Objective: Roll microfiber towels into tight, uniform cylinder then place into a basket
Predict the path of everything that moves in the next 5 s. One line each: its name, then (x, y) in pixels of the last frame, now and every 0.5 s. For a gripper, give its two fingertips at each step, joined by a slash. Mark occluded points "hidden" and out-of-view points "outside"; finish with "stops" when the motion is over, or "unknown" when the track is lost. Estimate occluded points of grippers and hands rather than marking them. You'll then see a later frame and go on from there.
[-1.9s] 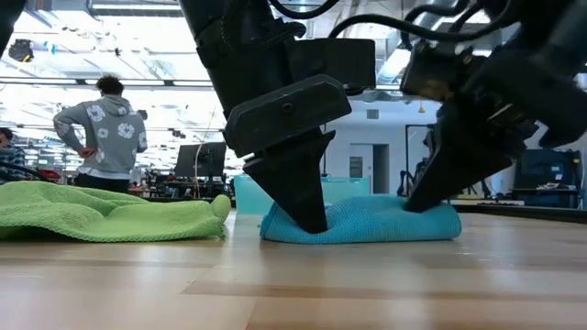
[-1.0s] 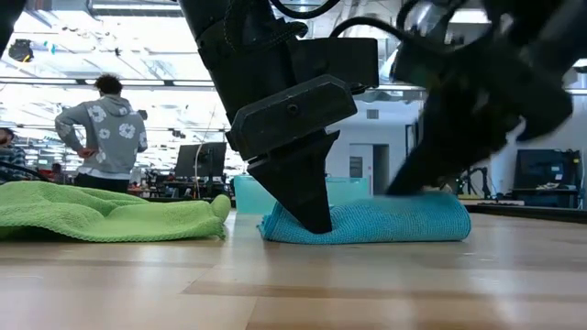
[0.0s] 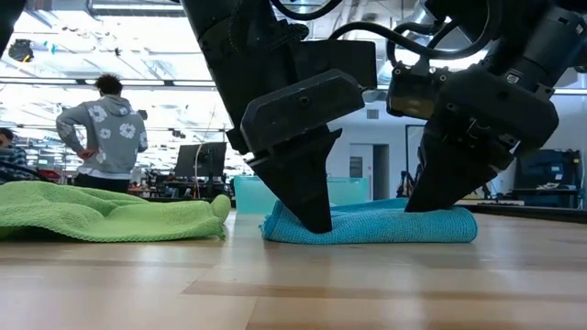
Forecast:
blue microfiber towel: (370, 223) (364, 219) (366, 219) (373, 222) (373, 223) (370, 225) (365, 225) (358, 222) stops
robot's left gripper: (290, 253)/(296, 265) (284, 255)/(289, 267) (284, 256)/(286, 269) (289, 255)/(281, 271) (290, 254)/(283, 270) (290, 254)/(284, 269) (293, 229)/(288, 244) (287, 164)/(277, 179) (277, 159)/(267, 175) (289, 198)/(281, 217) (291, 214)/(282, 231)
robot's right gripper: (412, 243)/(412, 243) (446, 201)/(446, 201) (552, 91)/(546, 90) (504, 162)/(483, 146) (494, 237)/(431, 180) (476, 269)/(425, 229) (447, 274)/(439, 268) (448, 274)/(443, 271) (448, 274)/(444, 272) (450, 275)/(446, 273) (453, 277)/(449, 274)

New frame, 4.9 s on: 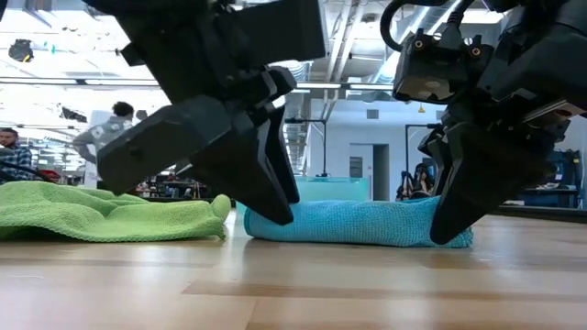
blue microfiber towel: (356, 222) (356, 224) (371, 221) (383, 231) (436, 227) (447, 237) (455, 239) stops
robot's left gripper: (293, 205)/(285, 222) (288, 219)/(279, 235) (289, 252)/(286, 271) (276, 242)/(275, 244) (273, 202)/(273, 201) (298, 249)/(300, 249) (316, 249)/(318, 249) (316, 250)/(320, 249) (309, 252)/(317, 250) (303, 253)/(314, 247) (294, 223)/(300, 217)
robot's right gripper: (453, 277)/(449, 274) (454, 277)/(449, 274) (452, 277)/(448, 275) (531, 295)/(519, 293) outside outside outside outside outside stops

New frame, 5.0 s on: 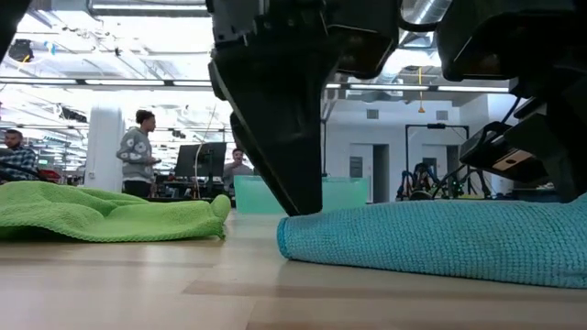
blue microfiber towel: (451, 241) (451, 240) (451, 240) (454, 236) (459, 235) (465, 238) (465, 239) (463, 236) (468, 225) stops
robot's left gripper: (294, 223)/(300, 217) (321, 203)/(313, 199) (350, 292)/(339, 312) (370, 243)/(375, 259) (379, 205)/(387, 220) (362, 219)/(374, 231) (344, 254)/(357, 265) (326, 268)/(344, 278) (330, 267)/(353, 275) (333, 267)/(358, 273) (333, 266)/(359, 272)
robot's right gripper: outside outside outside outside outside outside outside outside outside/(579, 184) outside (570, 216)/(526, 207)

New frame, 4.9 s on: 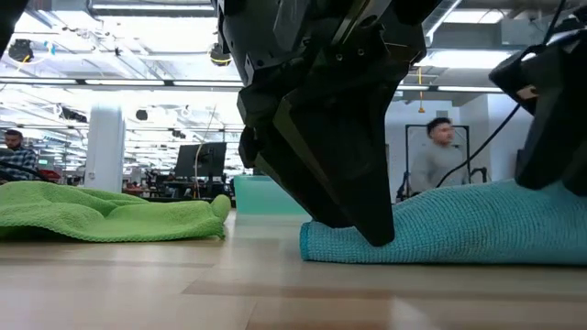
blue microfiber towel: (470, 225) (465, 231) (462, 224) (461, 218) (461, 218) (461, 225) (460, 226) (460, 224) (460, 224) (459, 226) (455, 230)
robot's left gripper: (333, 266)/(359, 273) (353, 259)/(383, 263) (347, 211)/(370, 217) (342, 109)/(358, 118) (440, 144)/(473, 154) (406, 211)/(434, 228) (390, 236)/(417, 254) (399, 142)/(425, 160) (469, 158)/(476, 160) (438, 199)/(438, 199) (394, 240)/(394, 240)
robot's right gripper: (582, 200)/(527, 193) (538, 234)/(516, 225) (541, 252)/(523, 243) (537, 256)/(519, 247) (535, 256)/(517, 247) stops

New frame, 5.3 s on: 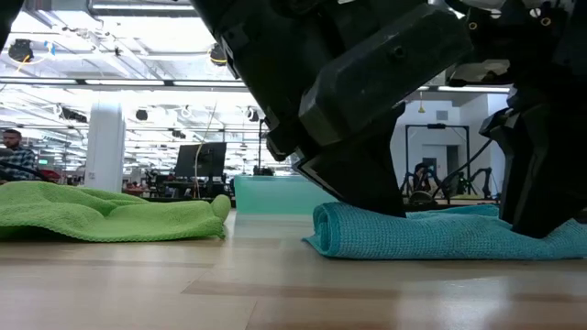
blue microfiber towel: (452, 233) (443, 233) (443, 231) (443, 226) (443, 227) (443, 228) (442, 230) (442, 230) (441, 226) (441, 225) (440, 221)
robot's left gripper: (378, 252)/(378, 252) (364, 259)/(364, 259) (367, 246)/(375, 253) (319, 123)/(324, 124) (406, 84)/(416, 77) (412, 215)/(438, 232) (370, 267)/(387, 283) (366, 281)/(380, 295) (365, 283)/(379, 297) (366, 279)/(381, 293) (367, 278)/(383, 292)
robot's right gripper: (526, 253)/(510, 246) (521, 251)/(506, 245) (522, 251)/(507, 245) (524, 252)/(508, 245) (523, 251)/(507, 244) (524, 251)/(505, 243) (536, 251)/(514, 243) (536, 243)/(505, 234) (565, 101)/(529, 109) outside outside/(571, 177)

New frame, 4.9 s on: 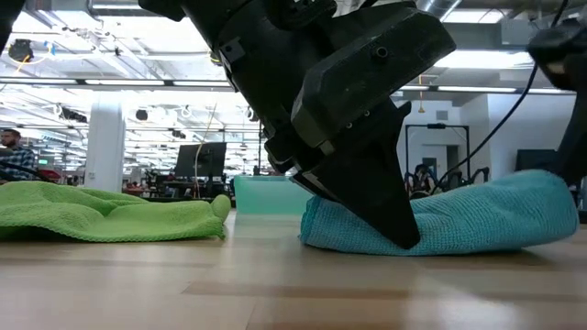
blue microfiber towel: (440, 220) (439, 223) (438, 227) (435, 226) (434, 230) (408, 228) (406, 221) (406, 221) (406, 222) (412, 227) (434, 229)
robot's left gripper: (367, 278)/(383, 292) (367, 278)/(383, 292) (367, 278)/(383, 292) (368, 278)/(383, 292) (370, 263)/(384, 278) (354, 232)/(361, 251) (331, 160)/(331, 181) (311, 130)/(303, 149) (335, 170)/(332, 203) (317, 237)/(322, 269) (300, 256)/(301, 258)
robot's right gripper: outside/(559, 193) outside/(556, 151) (571, 279)/(499, 226) (550, 239)/(490, 194) (539, 278)/(489, 235) (509, 270)/(505, 266) (511, 272)/(506, 269) (510, 273)/(505, 268) (511, 274)/(504, 268) (517, 274)/(509, 268) outside

